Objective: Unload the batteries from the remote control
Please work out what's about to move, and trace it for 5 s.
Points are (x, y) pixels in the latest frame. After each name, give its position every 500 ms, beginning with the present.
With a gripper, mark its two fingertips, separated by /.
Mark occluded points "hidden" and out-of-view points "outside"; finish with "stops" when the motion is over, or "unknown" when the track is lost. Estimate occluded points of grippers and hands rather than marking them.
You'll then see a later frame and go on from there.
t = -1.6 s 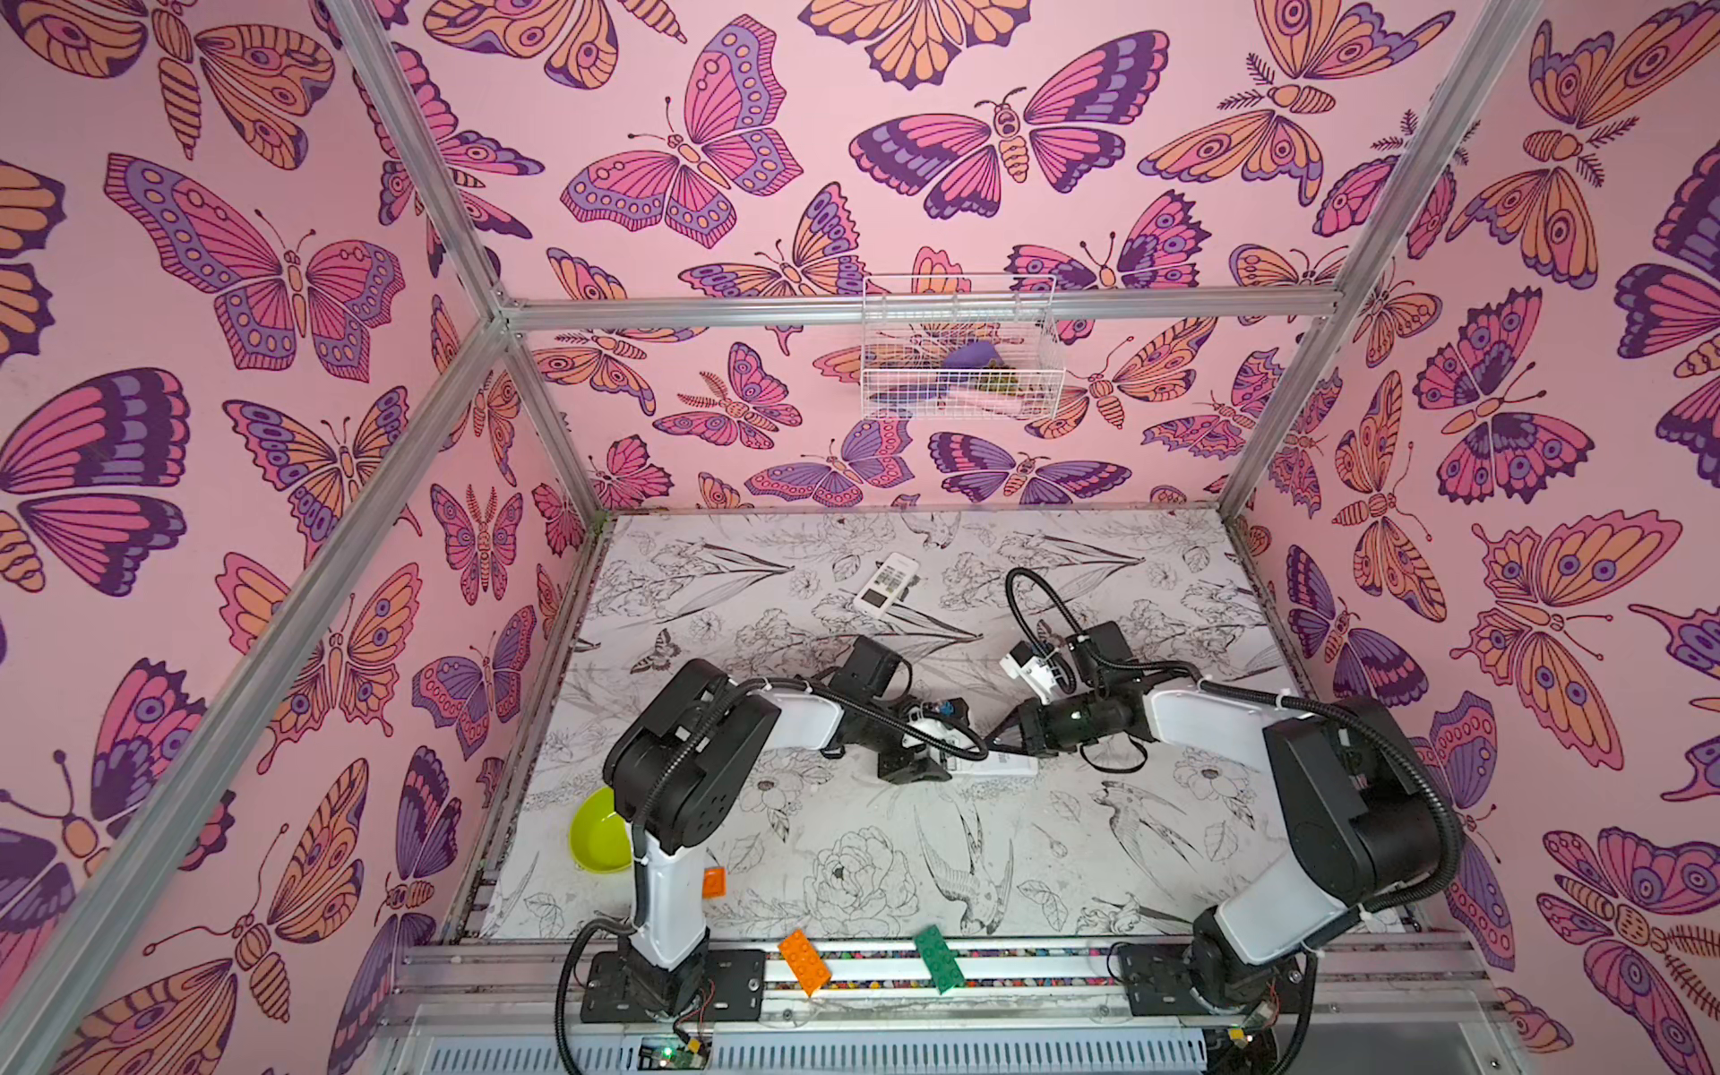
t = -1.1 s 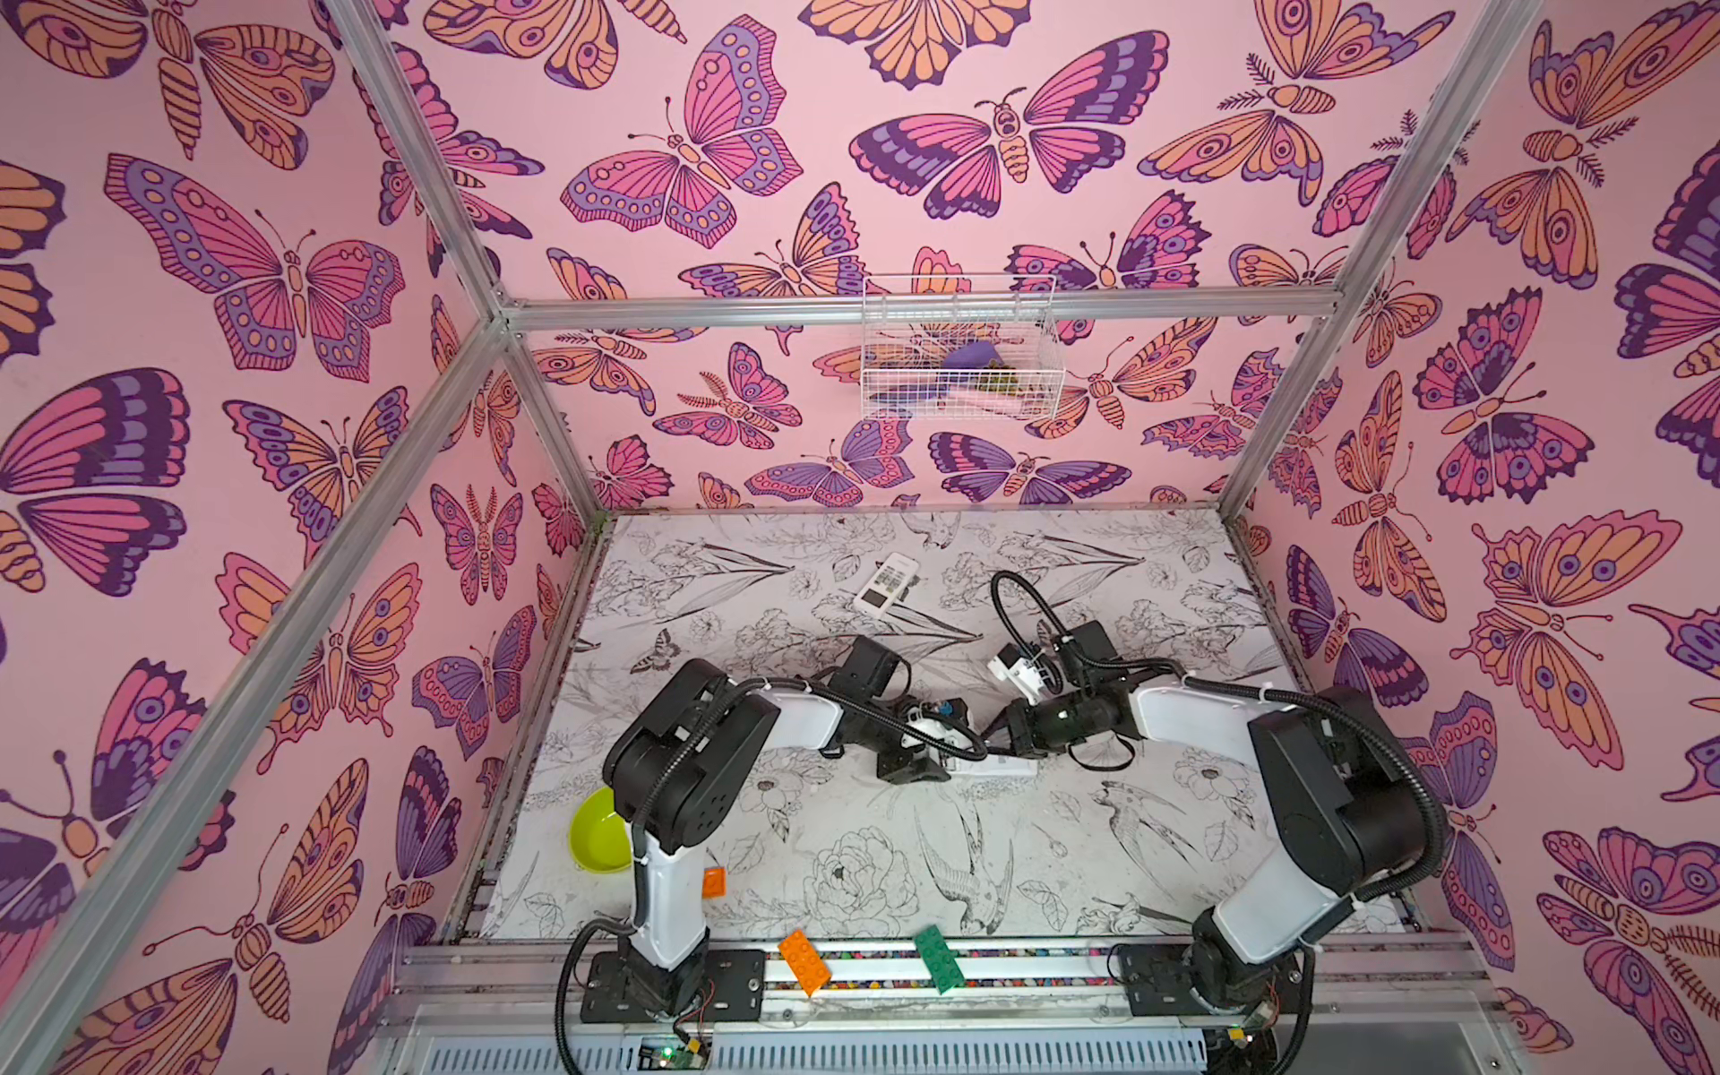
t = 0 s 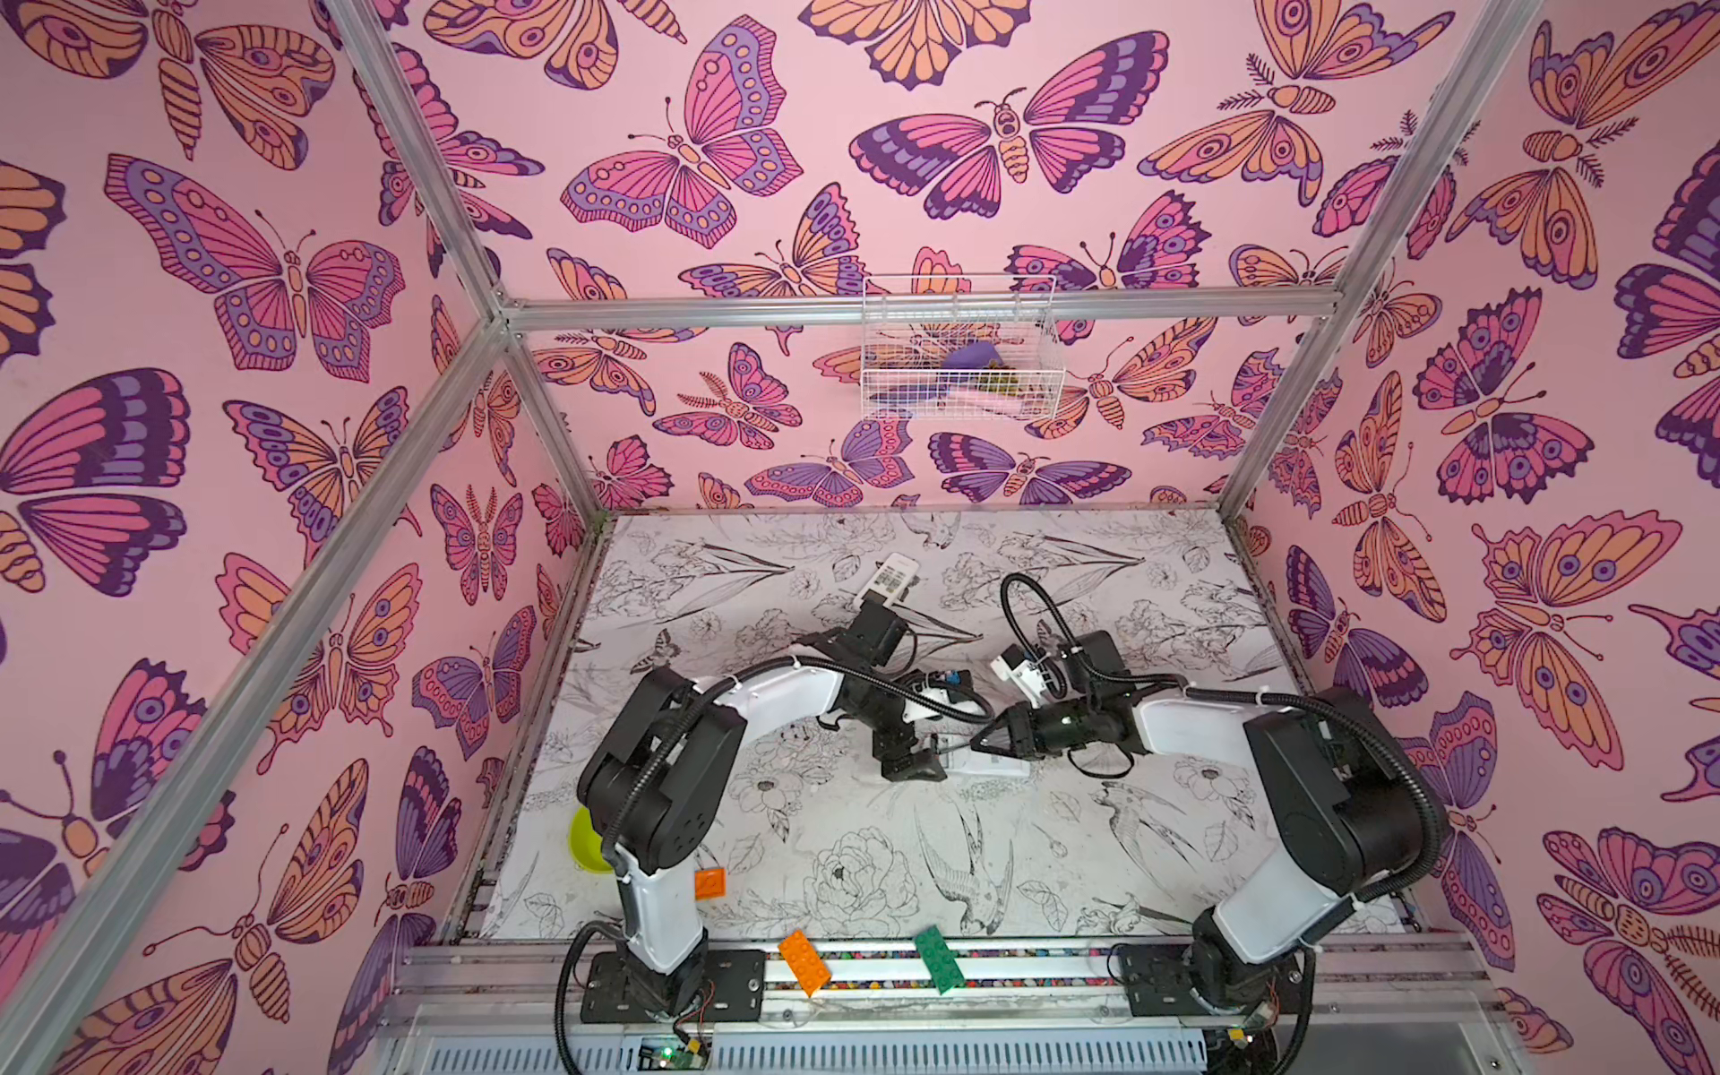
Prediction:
thin screwdriver with clear handle: (973, 744) (973, 743) (971, 742) (968, 740) (965, 739) (980, 734) (1000, 728) (1032, 715) (1048, 718) (1055, 714) (1066, 705)
small dark battery: hidden (936, 759) (934, 758) (931, 756) (928, 751) hidden hidden hidden hidden hidden (798, 697)
left gripper: (943, 779)/(946, 750) (929, 754)/(947, 743) (926, 754)/(944, 743) (922, 757)/(939, 746) (922, 756)/(936, 745) (897, 746)/(911, 736) (865, 734)/(881, 726) (809, 731)/(822, 723) (798, 715)/(814, 709) (798, 706)/(816, 701) (796, 698)/(815, 692)
right gripper: (970, 739)/(973, 750) (969, 739)/(973, 748) (966, 739)/(971, 747) (963, 737)/(968, 745) (960, 734)/(965, 744) (976, 729)/(980, 740) (997, 723)/(1000, 734) (1029, 709)/(1029, 720) (1045, 712)/(1045, 723) (1054, 709)/(1052, 720) (1066, 700)/(1063, 710)

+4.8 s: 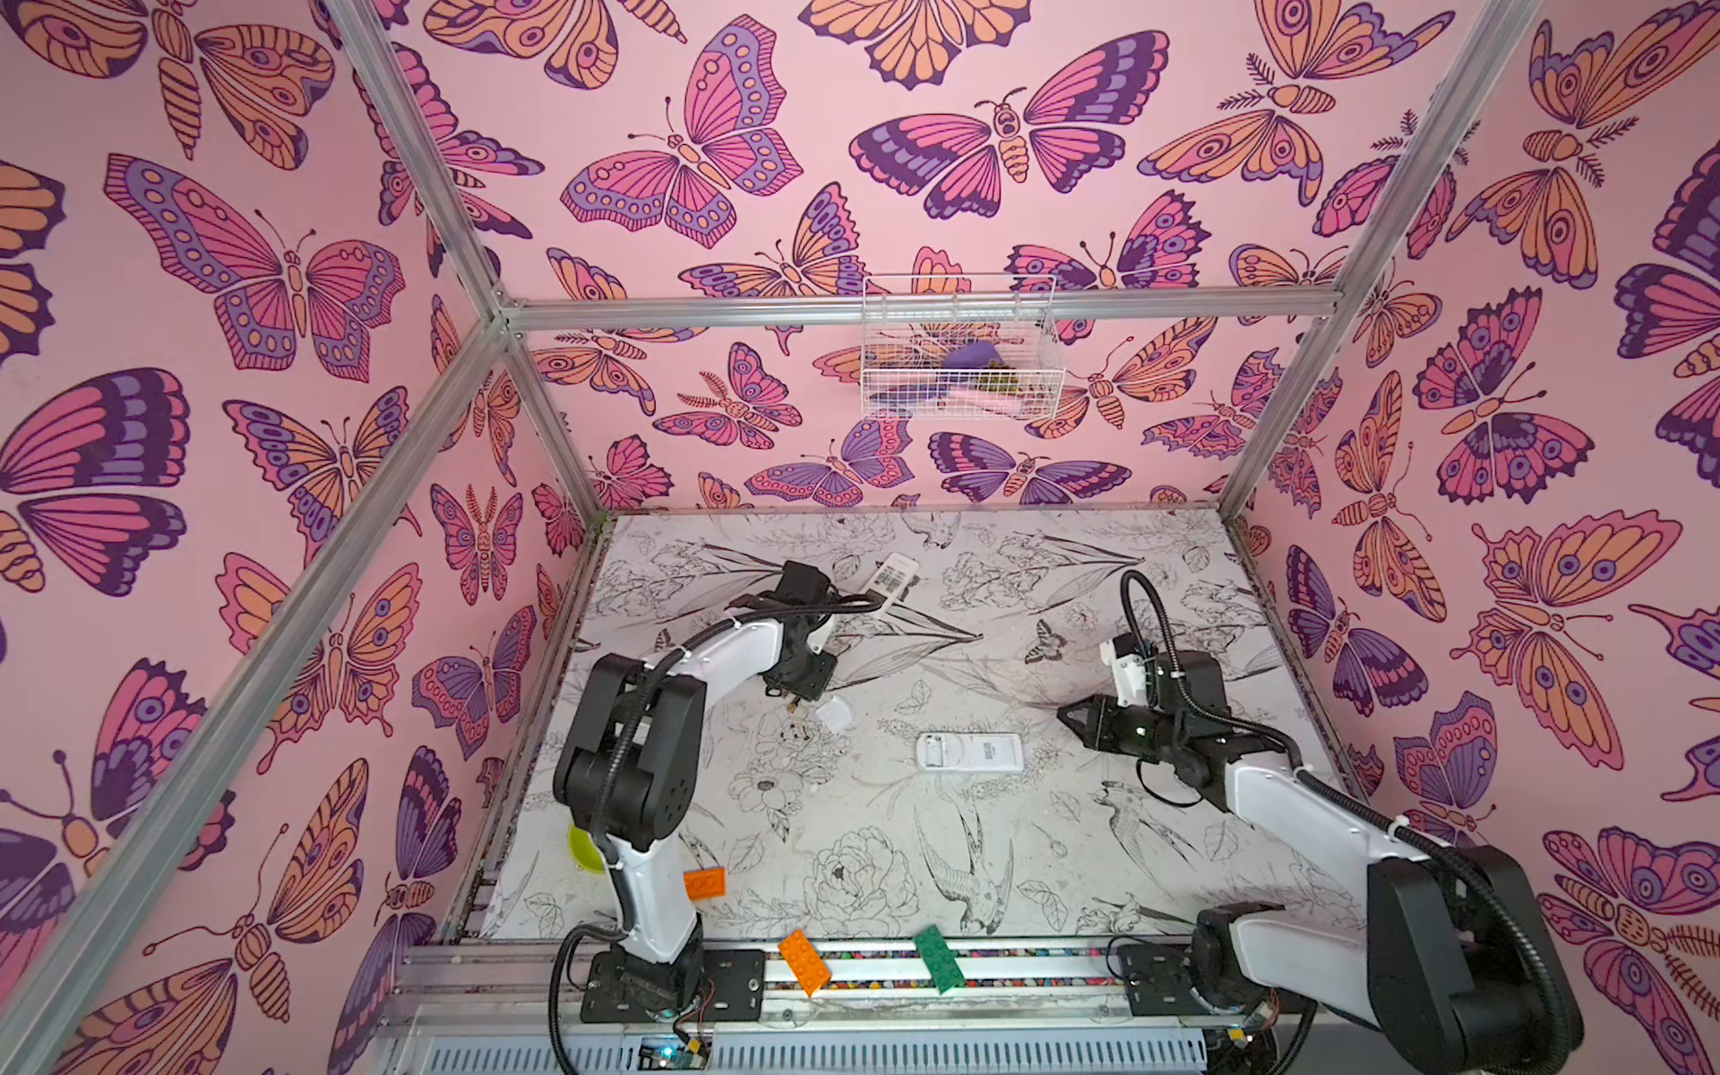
white remote control: (970, 752) (970, 752) (970, 752) (970, 752) (970, 752) (970, 752) (970, 752) (974, 732) (978, 706) (983, 680) (997, 629)
left gripper: (798, 701)/(817, 696) (789, 703)/(808, 689) (775, 714)/(792, 681) (771, 706)/(787, 669) (782, 691)/(798, 656) (815, 686)/(835, 653) (822, 707)/(844, 675) (815, 703)/(836, 668) stops
right gripper: (1059, 707)/(1056, 718) (1074, 691)/(1071, 702) (1078, 680)/(1076, 691) (1074, 679)/(1071, 689) (1073, 689)/(1068, 699) (1040, 676)/(1056, 710) (981, 731)/(1024, 761) (978, 737)/(1020, 761) (982, 713)/(1018, 737) (986, 690)/(1016, 714) (981, 639)/(1012, 653)

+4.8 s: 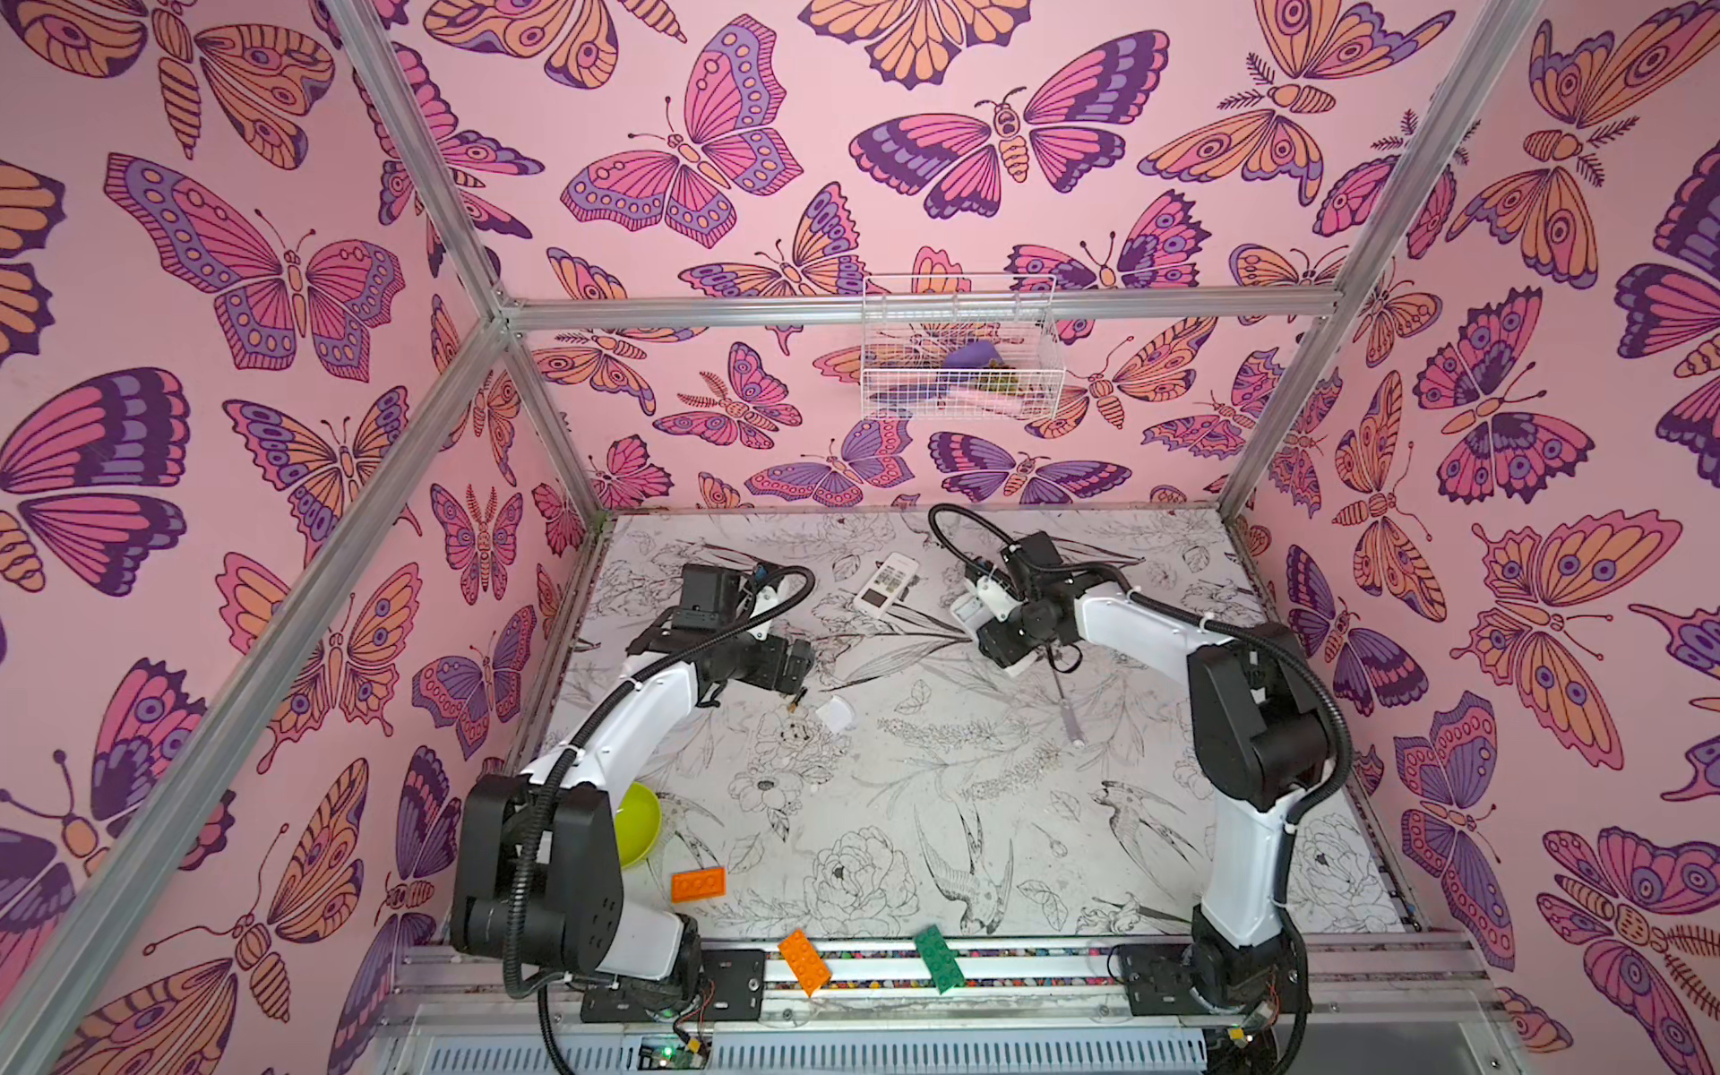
left gripper: (795, 693)/(814, 658) (826, 690)/(849, 657) (856, 661)/(877, 628) (876, 639)/(895, 607) (888, 632)/(907, 598) (897, 622)/(913, 587) (902, 611)/(913, 576) (907, 610)/(916, 574) (909, 621)/(917, 583) (912, 642)/(926, 605) (916, 662)/(934, 627)
right gripper: (978, 642)/(1008, 666) (986, 635)/(1019, 634) (1010, 617)/(1030, 635) (1050, 653)/(1062, 693) (1076, 687)/(1091, 732) (1087, 693)/(1103, 742) (1090, 696)/(1106, 747) (1092, 693)/(1108, 745) stops

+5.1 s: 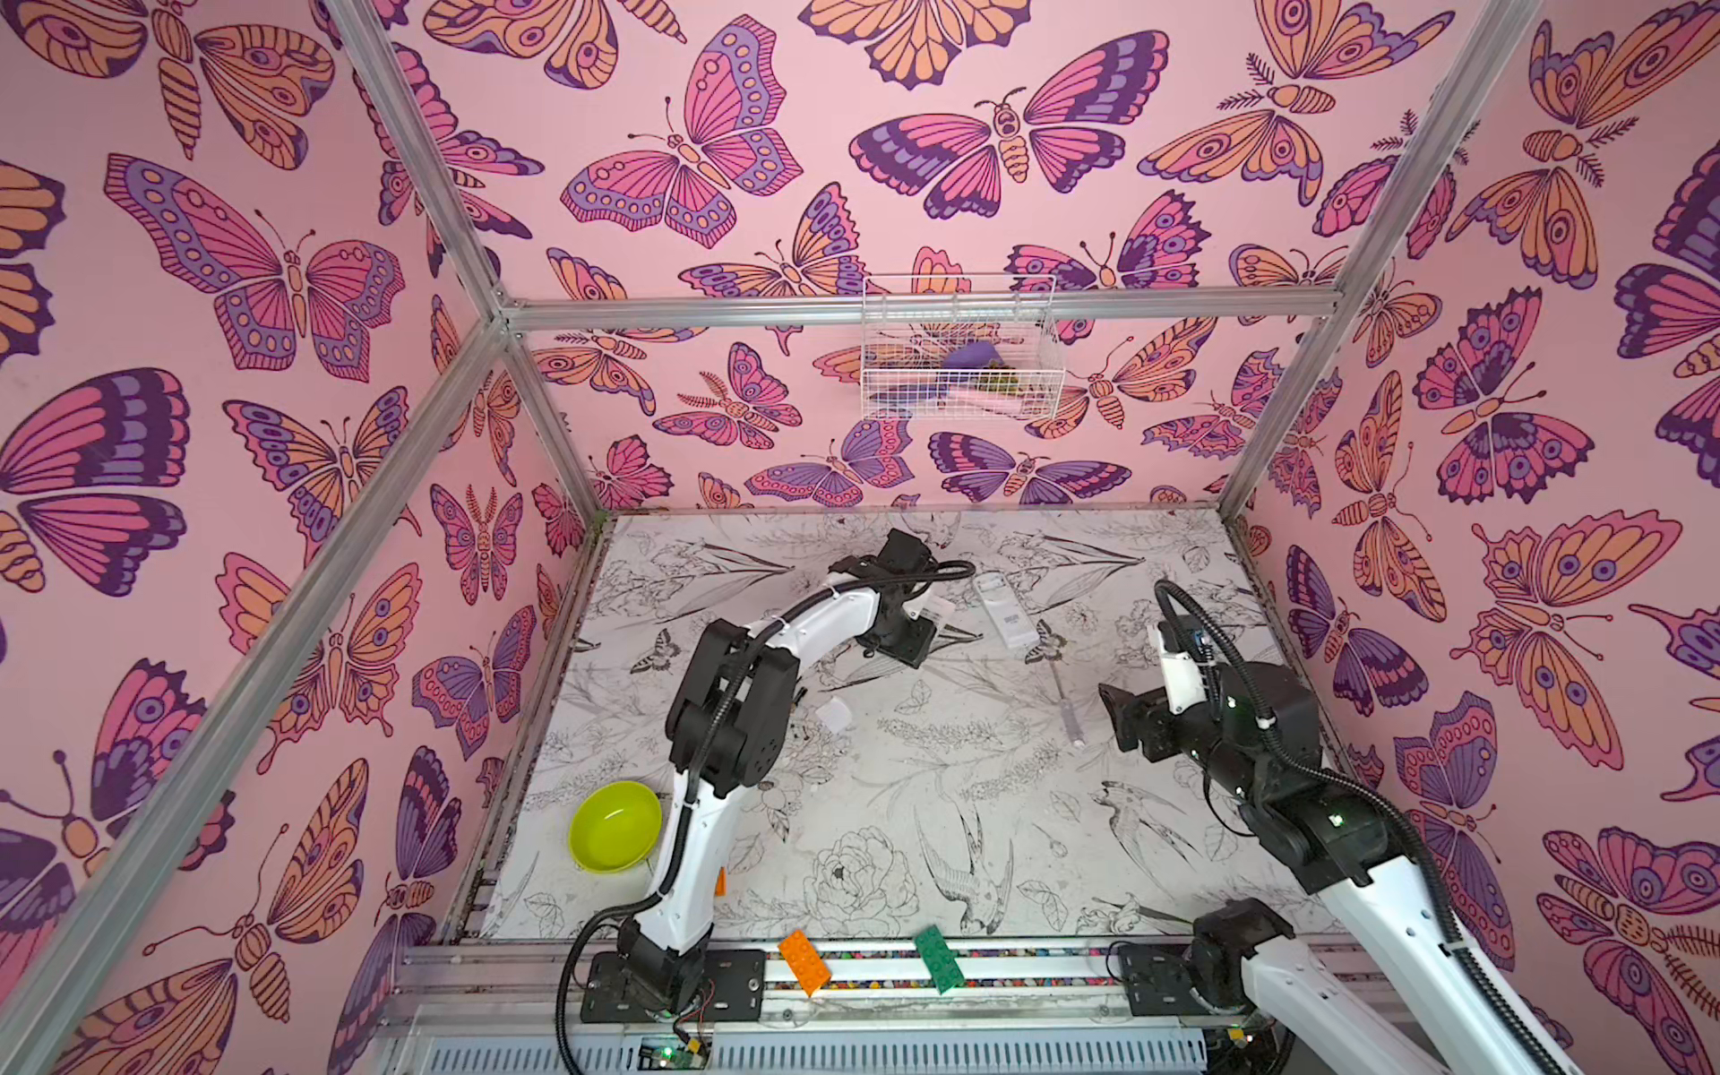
white remote with display and buttons: hidden hidden hidden (980, 700) (987, 712) (992, 718) (977, 715) (957, 709) (946, 708) (935, 720) (931, 716)
left gripper: (916, 666)/(935, 632) (925, 693)/(940, 662) (933, 720)/(946, 692) (942, 742)/(951, 716) (949, 750)/(956, 726) (953, 749)/(957, 725) (933, 739)/(933, 710) (918, 727)/(913, 693) (916, 718)/(913, 688) stops
right gripper: (1099, 685)/(1121, 750) (1074, 685)/(1095, 746) (1050, 685)/(1069, 742) (1027, 680)/(1043, 730) (1019, 686)/(1034, 725) (1020, 701)/(1030, 735) (1008, 708)/(1006, 737) (990, 711)/(977, 740) (983, 710)/(967, 740) (989, 705)/(977, 743) (987, 710)/(1007, 750)

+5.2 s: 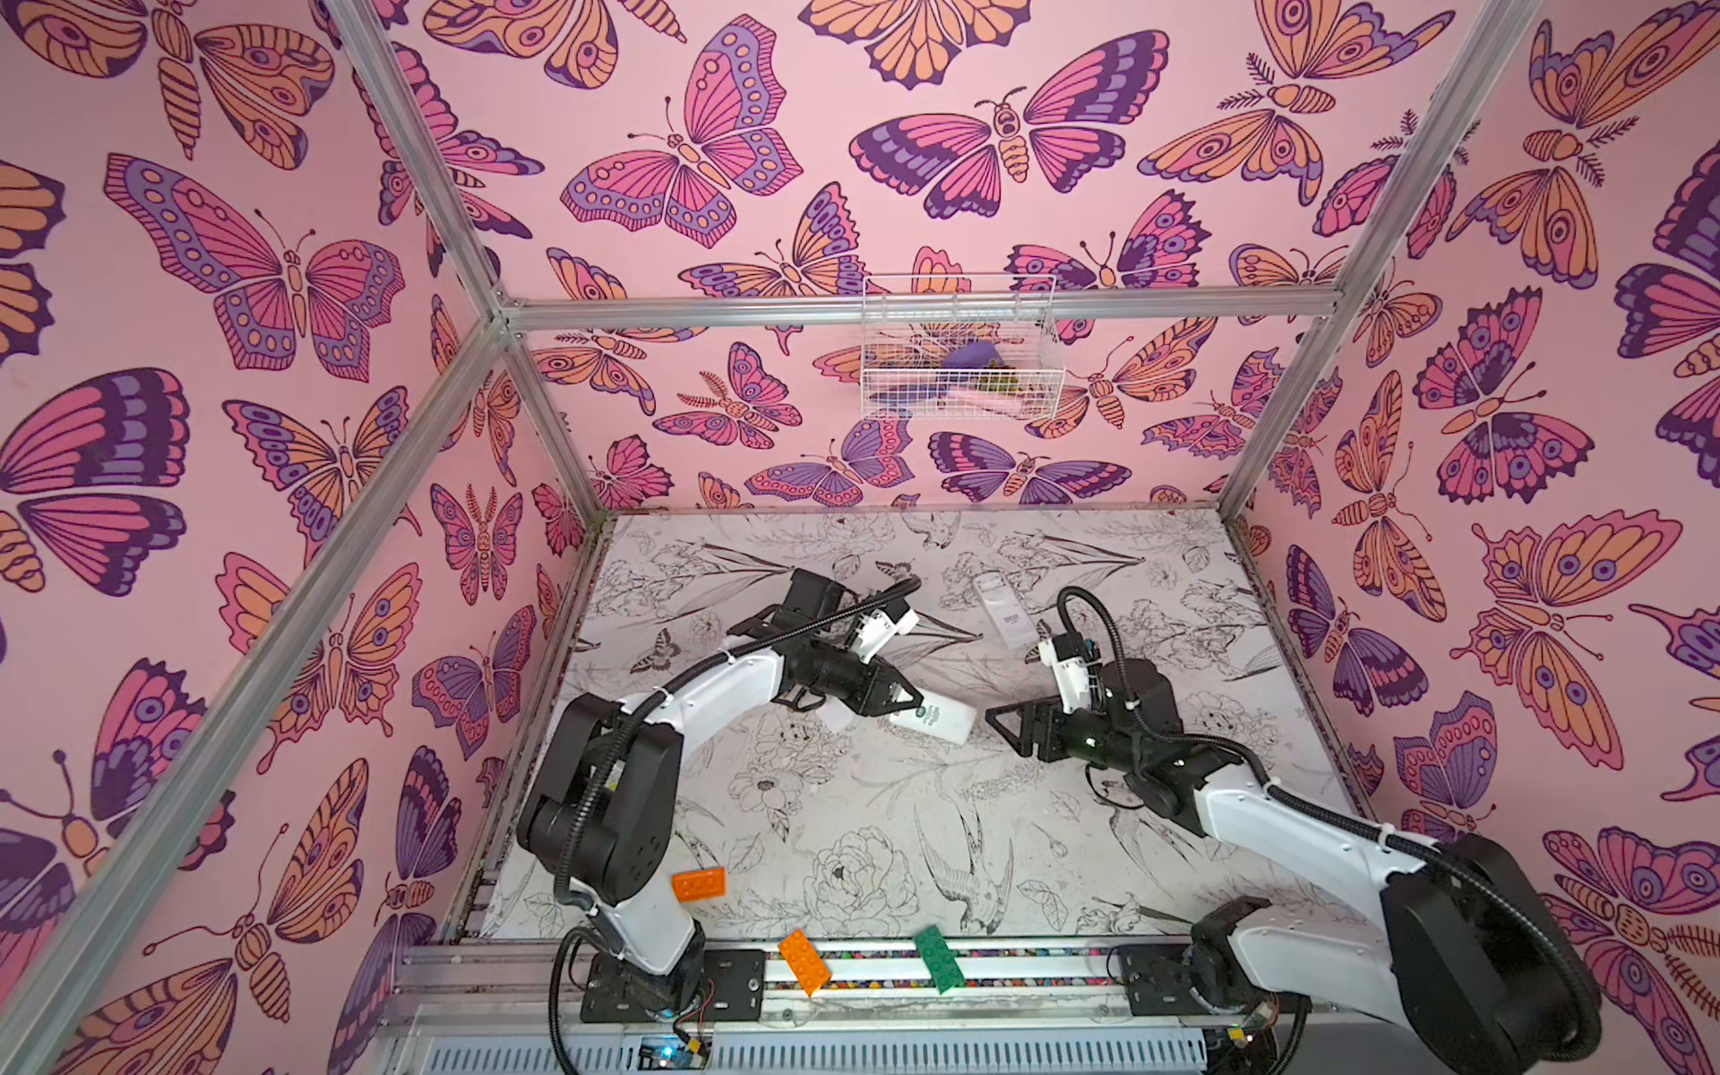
white battery cover: (959, 723) (972, 702) (967, 693) (965, 690) (965, 688) (970, 691) (955, 720) (916, 777) stops
right gripper: (986, 712)/(1019, 752) (971, 707)/(996, 742) (962, 699)/(980, 722) (959, 698)/(974, 718) (954, 693)/(967, 709) (962, 696)/(976, 712) (975, 699)/(986, 716) (990, 699)/(1003, 717) (1044, 701)/(1060, 741) stops

